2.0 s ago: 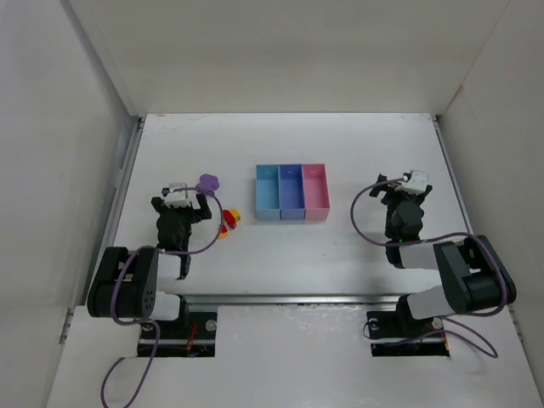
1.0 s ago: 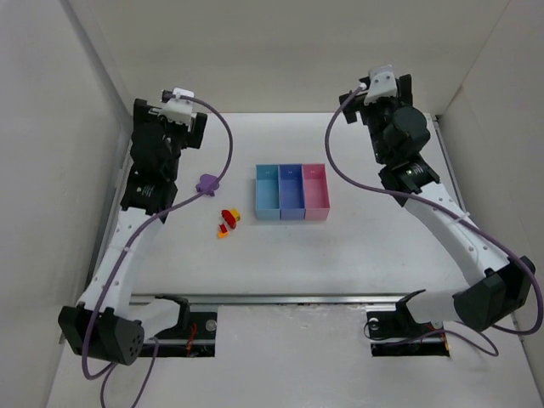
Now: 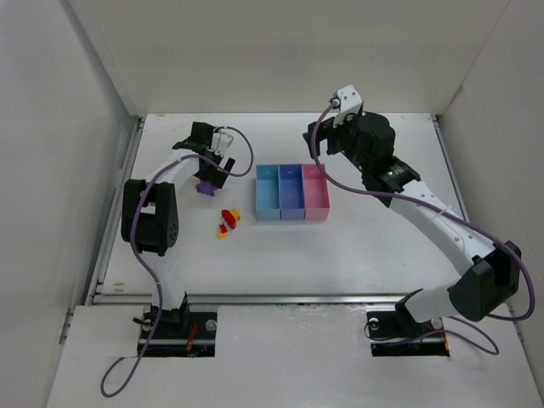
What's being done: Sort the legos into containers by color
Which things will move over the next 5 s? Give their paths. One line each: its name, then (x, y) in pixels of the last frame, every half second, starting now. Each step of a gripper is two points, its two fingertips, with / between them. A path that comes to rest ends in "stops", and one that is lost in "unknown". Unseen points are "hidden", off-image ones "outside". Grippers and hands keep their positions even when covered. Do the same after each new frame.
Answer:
rounded purple lego: (208, 182) (208, 182) (208, 182) hidden (256, 126) (271, 134) (269, 135) (269, 135) (274, 135) (299, 137) (314, 165)
robot's left gripper: (194, 172)/(219, 185) (197, 184)/(218, 195) (199, 187)/(214, 195) (202, 155)/(216, 168) (243, 125)/(254, 147) (259, 133)/(268, 155) (255, 134)/(265, 156) (256, 134)/(266, 156) (258, 140)/(268, 161) (235, 157)/(246, 175) (217, 158)/(232, 172)
robot's right gripper: (305, 133)/(333, 118) (298, 140)/(324, 125) (297, 140)/(323, 126) (293, 117)/(315, 106) (290, 125)/(303, 118) (271, 144)/(280, 136) (270, 142)/(273, 140) (266, 143)/(269, 141) (270, 147)/(274, 147) (294, 135)/(298, 137) (313, 165)/(322, 166)

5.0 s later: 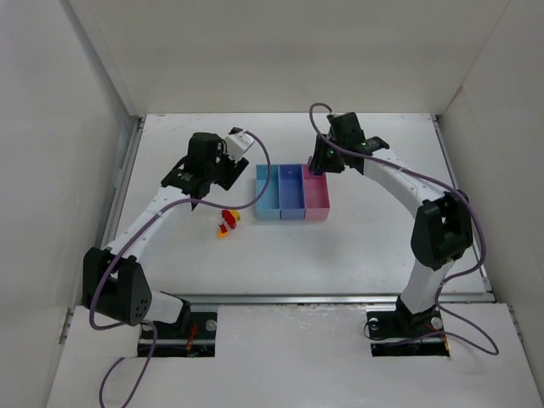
rounded purple lego: (314, 166) (314, 188) (313, 187) (313, 187) hidden hidden hidden (312, 184) stops
robot's left gripper: (217, 159)/(232, 172) (217, 161)/(233, 174) (268, 136)/(282, 152) (315, 166)/(325, 181) (315, 173)/(323, 189) (312, 175)/(321, 195) (310, 171)/(322, 194) (242, 153)/(262, 179) (219, 203)/(234, 228) (222, 204)/(237, 227) (225, 210)/(235, 224)
robot's right gripper: (313, 168)/(322, 169) (311, 176)/(331, 177) (354, 141)/(375, 149) (376, 159)/(396, 170) (376, 161)/(396, 170) (376, 161)/(396, 170) (375, 161)/(395, 170) (356, 163)/(380, 169) (334, 169)/(359, 172) stops

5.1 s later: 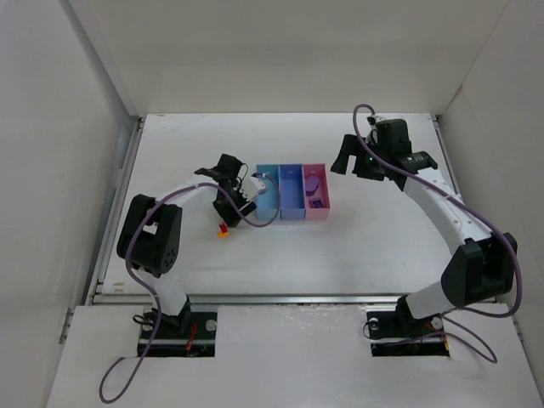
square yellow lego: hidden hidden hidden hidden hidden hidden (297, 158) (291, 182) (287, 195) stops
robot's left gripper: (225, 210)/(235, 224) (220, 178)/(232, 194) (257, 150)/(267, 171) (272, 150)/(281, 173) (270, 149)/(279, 171) (268, 158)/(278, 179) (236, 179)/(247, 197) (226, 179)/(240, 194) (245, 176)/(258, 189) (260, 168)/(267, 186) (261, 162)/(272, 189)
robot's right gripper: (332, 169)/(357, 173) (330, 158)/(355, 162) (297, 148)/(313, 145) (273, 161)/(285, 157) (276, 158)/(282, 157) (278, 166)/(284, 165) (294, 150)/(300, 151) (291, 181)/(303, 182) (290, 172)/(309, 174) (313, 152)/(332, 156) (313, 153)/(333, 156)

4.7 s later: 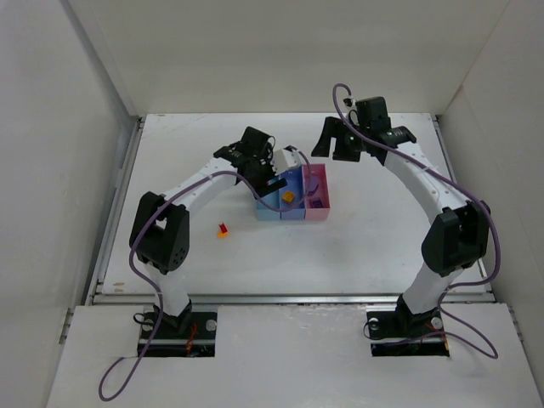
robot's left gripper: (258, 169)/(267, 192) (254, 156)/(269, 182) (213, 191)/(230, 213) (211, 215)/(230, 223) (217, 226)/(227, 229) (214, 225)/(228, 229) (212, 188)/(223, 207) (223, 198)/(214, 219) (224, 216)/(213, 233) (223, 222)/(216, 234) (219, 226)/(216, 231)
robot's right gripper: (313, 153)/(333, 157) (313, 153)/(333, 156) (307, 155)/(327, 157) (306, 158)/(326, 160) (309, 163)/(328, 166) (307, 162)/(327, 165) (306, 162)/(326, 164) (308, 167)/(328, 169) (312, 171)/(332, 173) stops

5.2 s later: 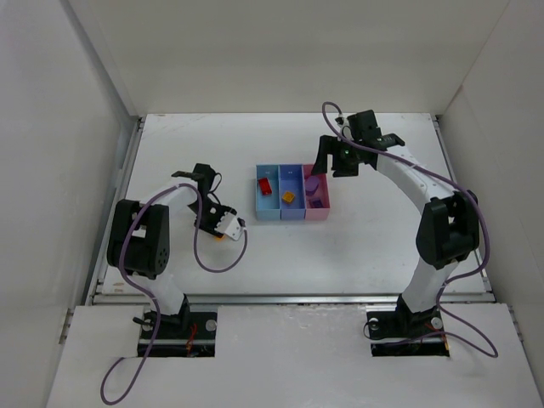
rounded orange-yellow lego: (219, 236) (222, 240) (226, 255) hidden hidden (226, 255) hidden hidden hidden hidden hidden
robot's left gripper: (221, 222)/(215, 232) (221, 228)/(220, 230) (227, 218)/(214, 237) (224, 221)/(207, 248) (232, 229)/(221, 258) (226, 235)/(221, 260) (226, 233)/(225, 253) (232, 234)/(228, 252) (235, 242)/(232, 251) (241, 222)/(234, 236) (243, 231)/(231, 246)

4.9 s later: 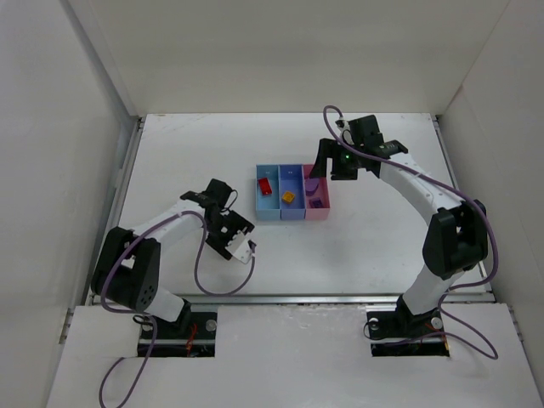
rounded orange-yellow lego: hidden hidden hidden hidden (252, 231) (259, 194) (266, 160) (268, 152) (282, 160) (298, 166) (294, 197)
robot's left gripper: (242, 230)/(229, 245) (243, 234)/(233, 244) (245, 238)/(238, 245) (246, 244)/(242, 248) (248, 227)/(246, 231) (255, 187)/(256, 192) (262, 154)/(264, 159) (263, 150)/(265, 155) (259, 164)/(261, 169) (258, 171)/(259, 176) (257, 182)/(259, 187)
robot's right gripper: (310, 176)/(330, 178) (310, 176)/(330, 177) (310, 176)/(330, 177) (310, 175)/(331, 177) (310, 176)/(330, 178) (291, 167)/(307, 167) (264, 164)/(271, 163) (264, 161)/(265, 161) (275, 170)/(276, 170) (293, 164)/(295, 165) (287, 188)/(302, 190)

